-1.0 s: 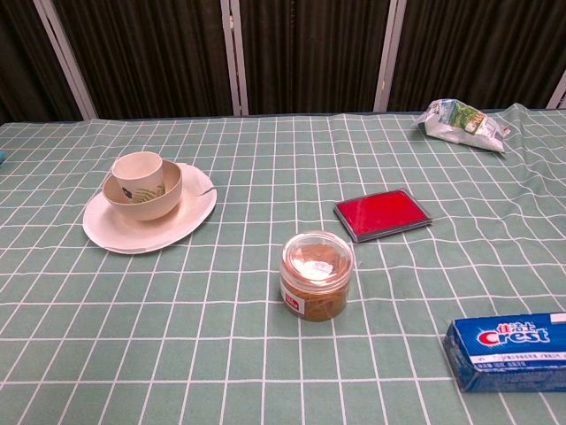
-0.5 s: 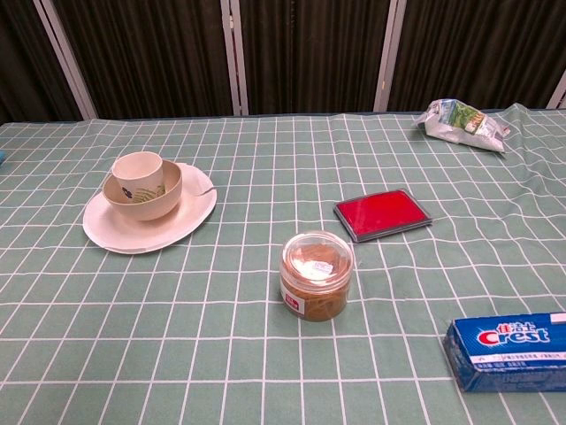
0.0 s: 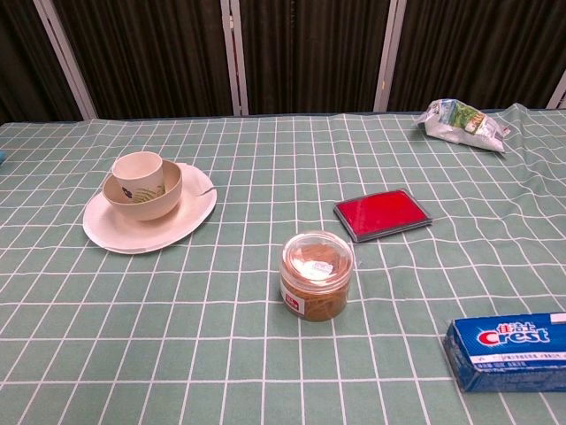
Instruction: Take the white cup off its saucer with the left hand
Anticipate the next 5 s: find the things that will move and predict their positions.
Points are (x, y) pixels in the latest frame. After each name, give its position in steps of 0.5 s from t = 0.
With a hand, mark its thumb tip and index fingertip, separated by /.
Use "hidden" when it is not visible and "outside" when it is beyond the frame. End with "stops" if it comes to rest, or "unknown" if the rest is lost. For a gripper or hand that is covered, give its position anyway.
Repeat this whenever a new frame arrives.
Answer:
white paper cup with leaf print: (141, 180) (141, 180) (141, 180) (137, 175) (130, 164) (83, 178) (43, 239) (40, 272) (52, 269) (61, 270) (60, 270)
left robot hand: outside (17, 174)/(29, 142) (84, 178)/(95, 154) (110, 183)/(119, 164) (112, 184)/(116, 173) (62, 210)/(66, 200) (11, 275)/(13, 264) (4, 307)/(7, 296) (11, 304)/(36, 276) (15, 305)/(67, 251) outside

